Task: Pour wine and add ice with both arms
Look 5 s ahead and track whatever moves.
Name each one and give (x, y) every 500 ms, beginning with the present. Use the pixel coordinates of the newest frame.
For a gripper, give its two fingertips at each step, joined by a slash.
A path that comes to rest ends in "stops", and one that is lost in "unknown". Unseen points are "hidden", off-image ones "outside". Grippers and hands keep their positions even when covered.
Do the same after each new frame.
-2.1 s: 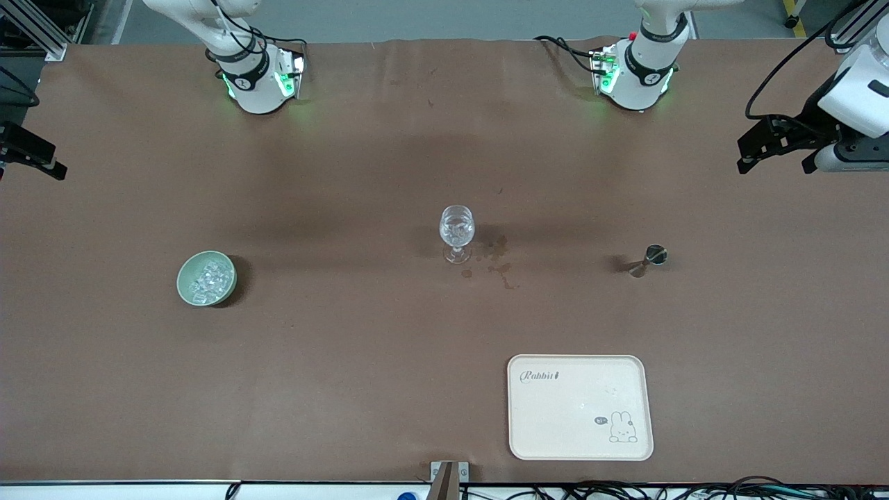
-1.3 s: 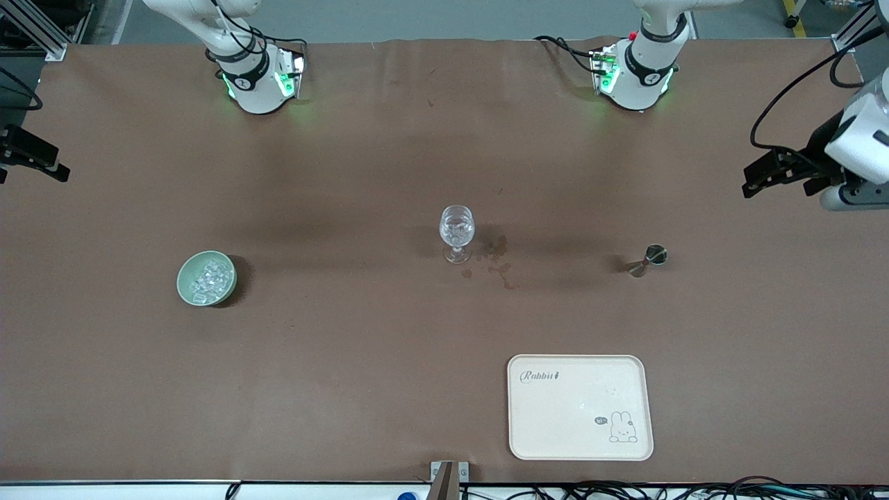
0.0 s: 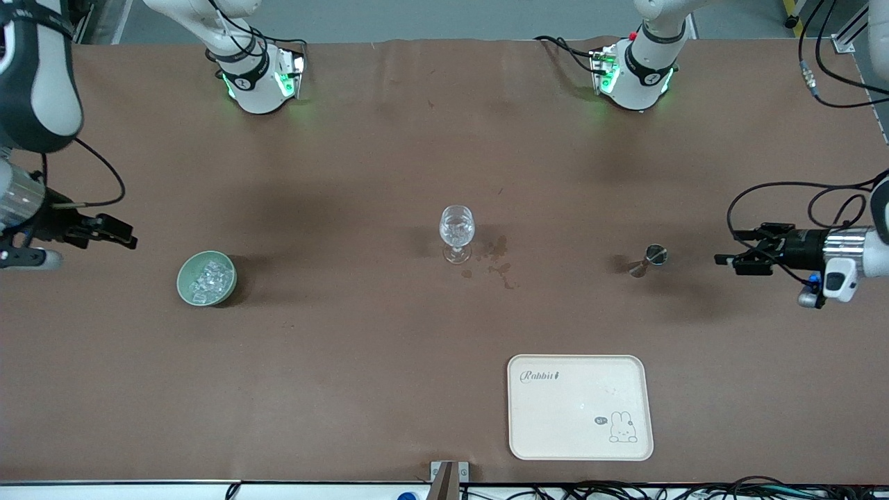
metal jigger: (649, 260) (649, 260) (649, 260) (649, 260) (649, 260) (649, 260) (648, 260) (647, 262) (640, 262) (623, 262) (605, 261)
ice cube: (213, 276) (213, 276) (213, 276) (213, 276) (213, 276) (213, 276) (213, 276) (213, 276) (196, 272) (151, 261) (107, 248)
robot's left gripper: (716, 259)/(732, 236) (685, 276)/(694, 246) (671, 280)/(677, 249) (659, 281)/(663, 251) (651, 278)/(655, 251) (641, 275)/(645, 251) (639, 271)/(642, 253) (639, 268)/(640, 258) (638, 268)/(639, 260) (618, 267)/(619, 260) (597, 267)/(599, 258)
robot's right gripper: (88, 245)/(133, 246) (134, 269)/(171, 269) (160, 277)/(194, 277) (177, 280)/(209, 279) (182, 279)/(212, 279) (191, 280)/(217, 279) (193, 283)/(214, 282) (198, 283)/(208, 283) (191, 280)/(202, 280) (134, 268)/(147, 267) (90, 248)/(105, 248)

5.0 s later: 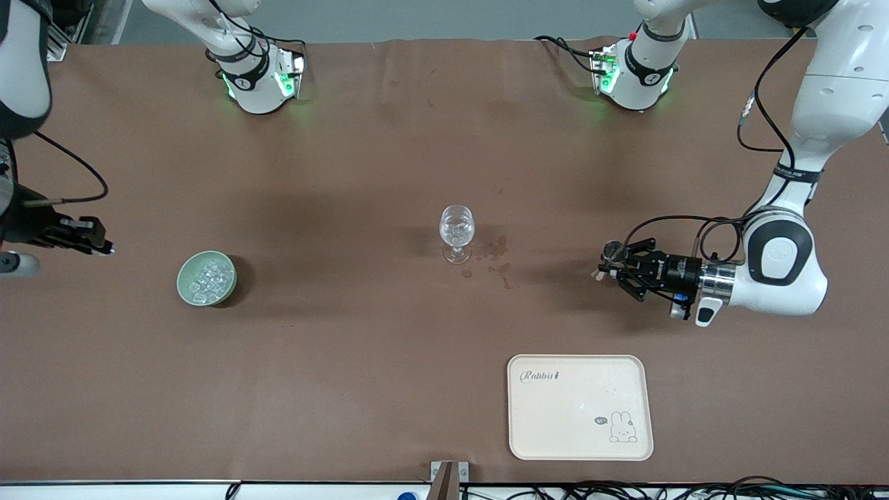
metal jigger: (607, 261) (568, 257) (528, 252) (501, 241) (489, 230) (485, 223) (482, 221) stops
ice cube: (108, 250) (80, 214) (69, 207) stops
robot's left gripper: (598, 266)/(600, 258) (561, 264)/(564, 255) (521, 258)/(523, 249) (493, 251)/(495, 242) (488, 236)/(490, 228) (482, 232)/(484, 223) stops
robot's right gripper: (92, 250)/(107, 249) (65, 213)/(80, 212) (55, 206)/(71, 206) stops

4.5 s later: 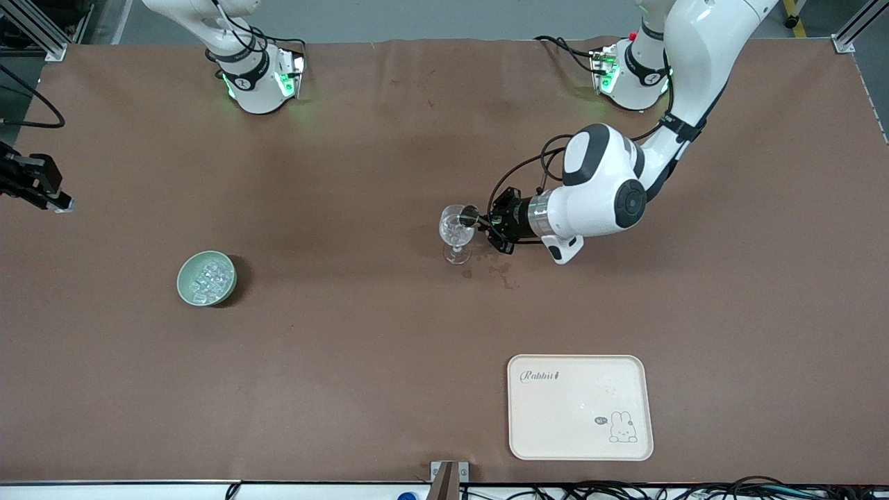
metal jigger: (476, 219) (477, 219) (478, 218) (490, 222) (523, 256) (572, 310) (620, 364) (624, 378) (626, 386) stops
ice cube: (64, 207) (64, 207) (64, 207) (69, 208) (150, 212) (283, 219) (416, 225) (440, 221) (456, 219) stops
robot's left gripper: (481, 229)/(482, 220) (483, 230)/(484, 221) (484, 228)/(485, 220) (487, 227)/(489, 218) (530, 270)/(532, 260) (573, 335)/(571, 325) (612, 373)/(609, 363) (625, 394)/(620, 385) (619, 394)/(615, 386) (619, 397)/(612, 384) (640, 411)/(619, 372)
robot's right gripper: (50, 206)/(66, 205) (49, 206)/(65, 205) (49, 206)/(65, 205) (50, 206)/(66, 206) (122, 217)/(137, 217) (269, 218)/(283, 220) (397, 227)/(410, 228) (449, 218)/(461, 219) (457, 210)/(469, 211) (447, 218)/(461, 219) (432, 218)/(466, 221)

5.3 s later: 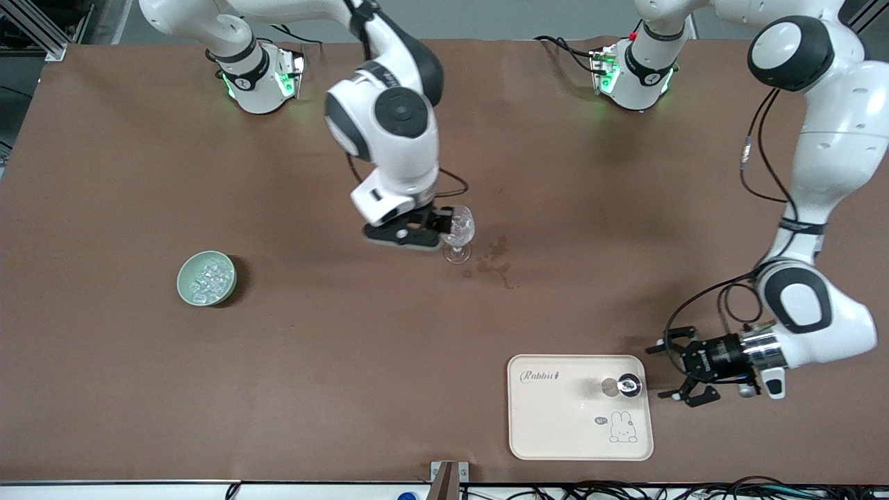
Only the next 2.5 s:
robot's left gripper: (661, 395)/(650, 354) (708, 359)/(717, 322) (773, 307)/(810, 285) (801, 259)/(859, 249) (769, 196)/(831, 193) (744, 151)/(805, 150)
robot's right gripper: (395, 232)/(433, 237) (256, 268)/(297, 275) (112, 277)/(158, 280) (59, 241)/(107, 244) (49, 203)/(99, 206) (5, 196)/(62, 198)

